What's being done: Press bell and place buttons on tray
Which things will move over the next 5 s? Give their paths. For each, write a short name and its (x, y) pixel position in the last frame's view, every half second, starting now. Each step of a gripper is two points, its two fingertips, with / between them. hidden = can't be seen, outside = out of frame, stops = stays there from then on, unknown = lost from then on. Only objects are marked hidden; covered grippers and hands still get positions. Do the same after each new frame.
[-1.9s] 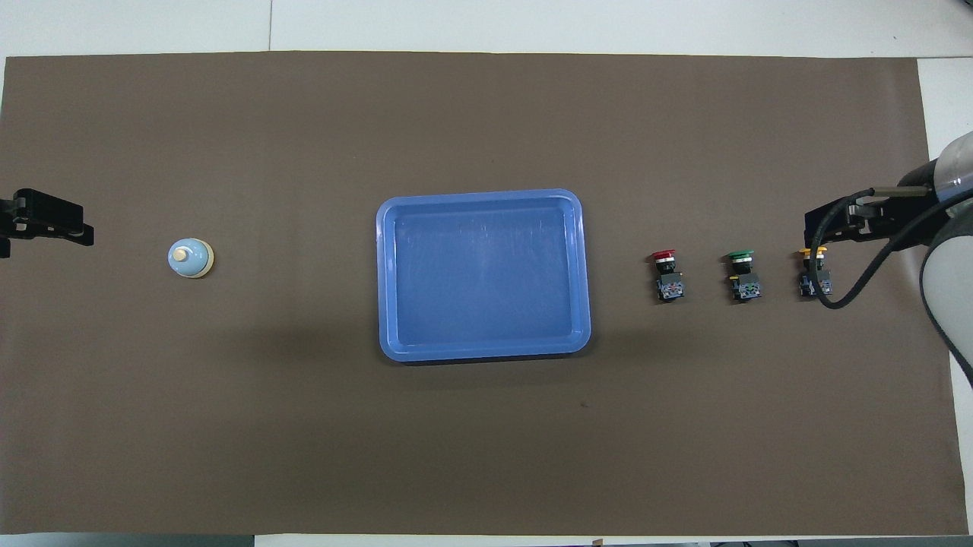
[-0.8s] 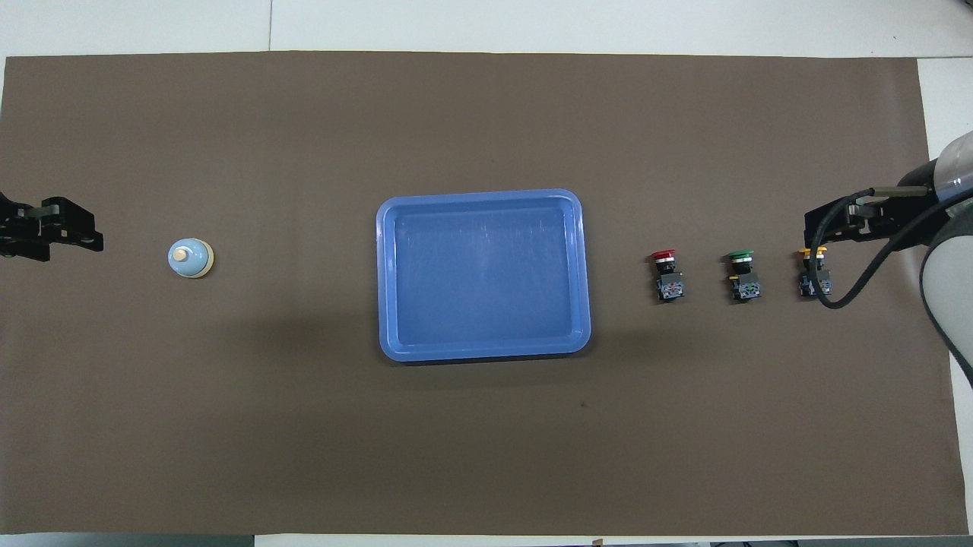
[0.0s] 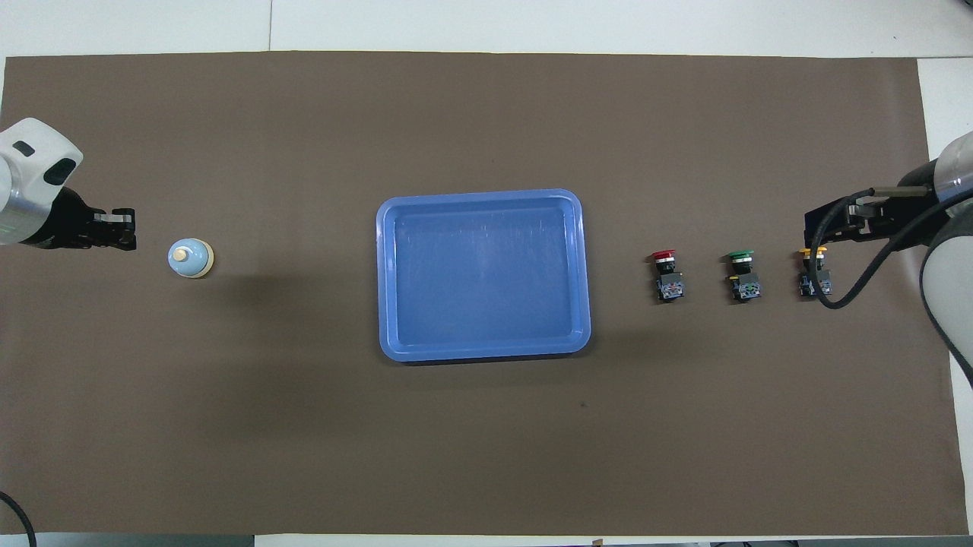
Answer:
robot's left gripper: (131, 238)/(130, 239) (155, 238)/(155, 238) (172, 254)/(171, 254) (129, 237)/(127, 237) (105, 238)/(60, 245) (100, 251)/(26, 262) (101, 265)/(27, 276) (109, 272)/(34, 282) stops
robot's right gripper: (893, 240)/(812, 238) (893, 240)/(812, 238) (893, 240)/(812, 238) (893, 240)/(812, 238) (893, 240)/(812, 238) (930, 243)/(849, 238) (888, 248)/(822, 242) (868, 270)/(809, 269) (858, 277)/(802, 276) (849, 280)/(801, 280) (830, 276)/(806, 276)

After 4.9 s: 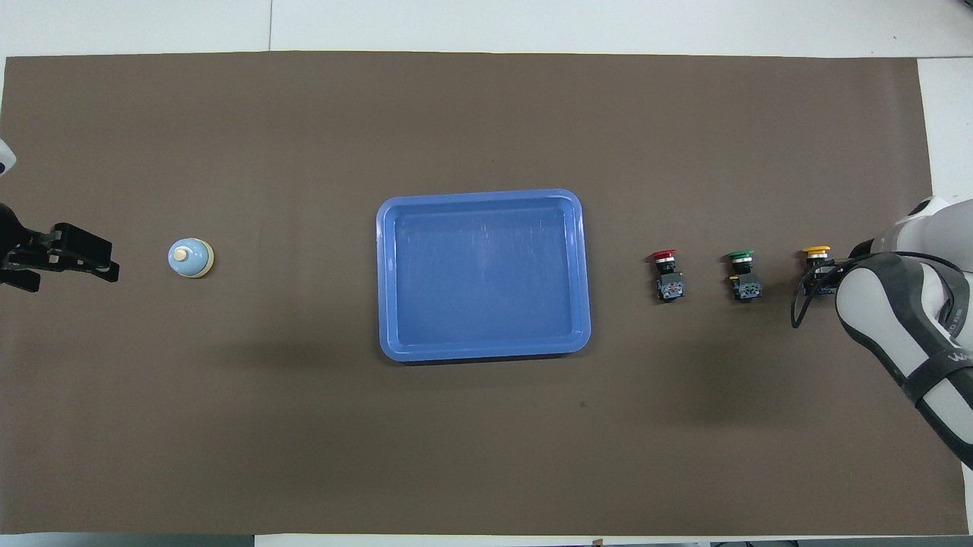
yellow push button: (819, 270) (751, 217) hidden hidden hidden hidden (543, 275) stops
green push button: (743, 275) (743, 275) (743, 275) (743, 275) (743, 275) (743, 275) hidden (743, 275) (744, 275) (746, 274) (728, 252)
robot's right gripper: (830, 279)/(807, 279) (771, 230)/(745, 230) (597, 271)/(572, 271) (548, 282)/(524, 281) (554, 284)/(531, 283) (586, 275)/(532, 270) (744, 218)/(686, 217) (796, 248)/(742, 253) (778, 270)/(726, 276) (762, 277)/(725, 281) (756, 261)/(733, 264)

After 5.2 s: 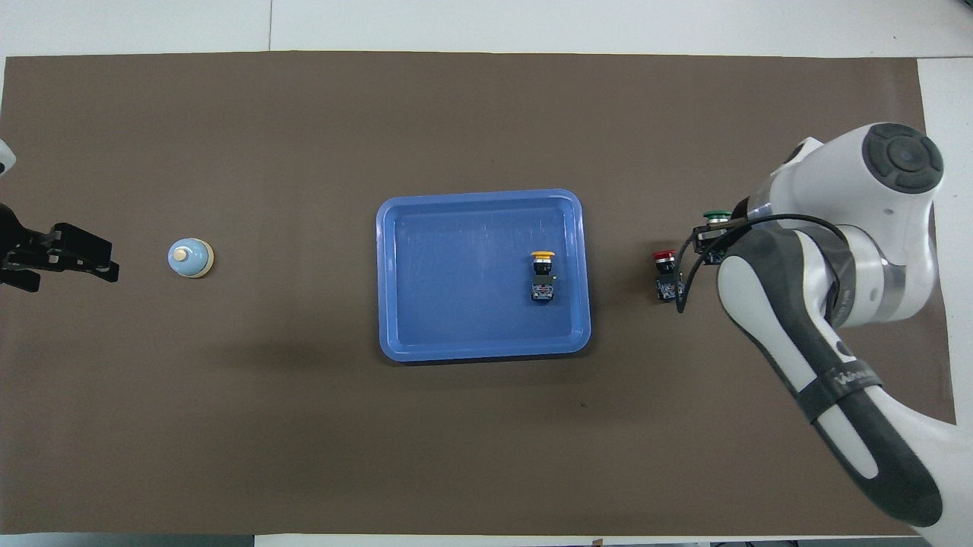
green push button: (716, 239) hidden hidden hidden hidden (497, 280) stops
red push button: (667, 275) hidden (667, 275) (667, 275) (667, 275) hidden hidden hidden (667, 275) (667, 275) (659, 250)
robot's right gripper: (727, 243)/(702, 247) (562, 266)/(536, 267) (511, 274)/(487, 275) (506, 281)/(483, 282) (509, 284)/(483, 284) (533, 270)/(477, 271) (642, 228)/(586, 233) (691, 249)/(639, 257) (694, 273)/(642, 282) (686, 280)/(645, 287) (673, 261)/(650, 265)

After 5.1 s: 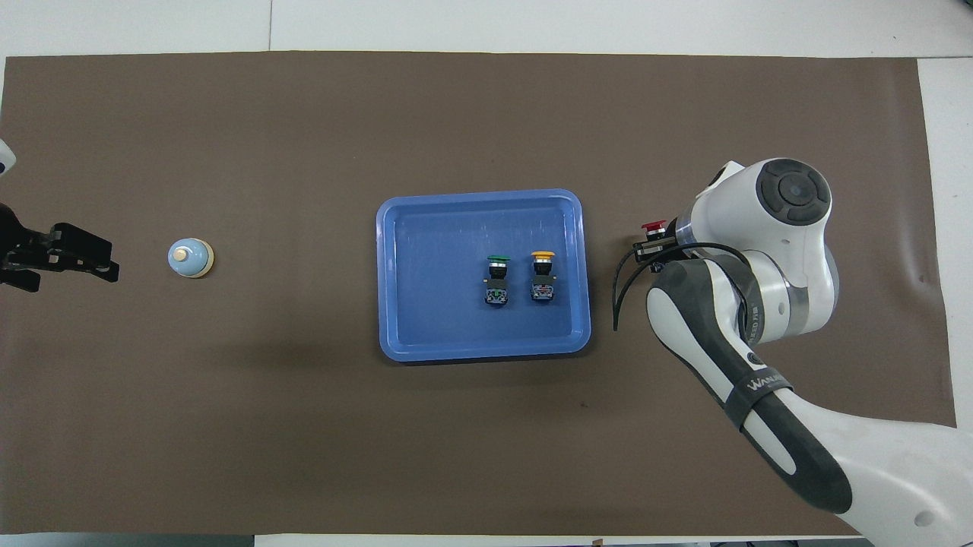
red push button: (658, 246) hidden hidden hidden hidden hidden (444, 277) stops
robot's right gripper: (669, 254)/(647, 258) (552, 250)/(526, 254) (462, 275)/(437, 276) (447, 284)/(423, 284) (460, 285)/(429, 286) (495, 257)/(436, 256) (673, 205)/(606, 211) (801, 226)/(730, 238) (858, 231)/(785, 242) (892, 242)/(815, 253) (894, 242)/(816, 253)

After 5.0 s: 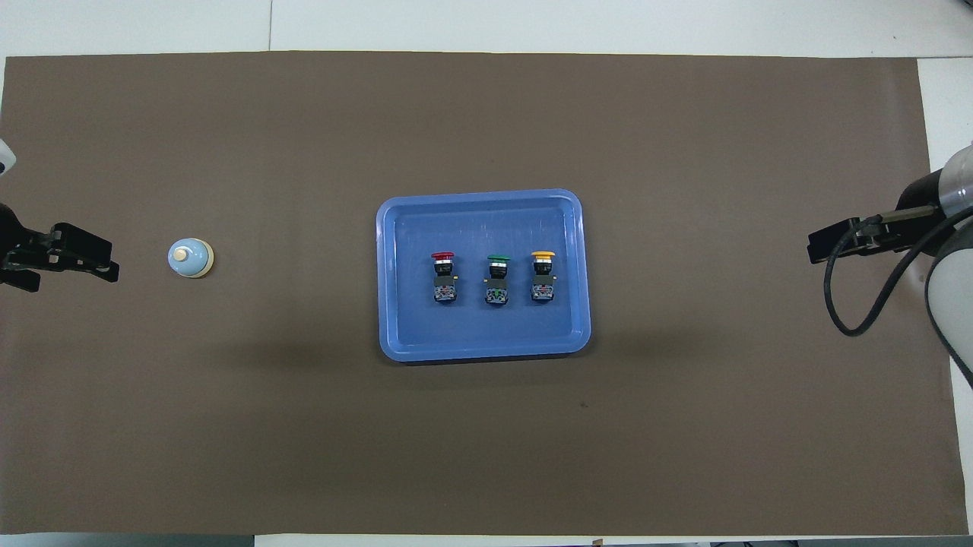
robot's left gripper: (106, 272)/(31, 283) (103, 248)/(35, 264) (111, 260)/(107, 261) (163, 248)/(162, 248) (177, 248)/(176, 248) (153, 244)/(153, 244) (118, 242)/(71, 252) (112, 270)/(40, 284) (110, 271)/(38, 285) (110, 270)/(36, 283) (110, 260)/(36, 272)

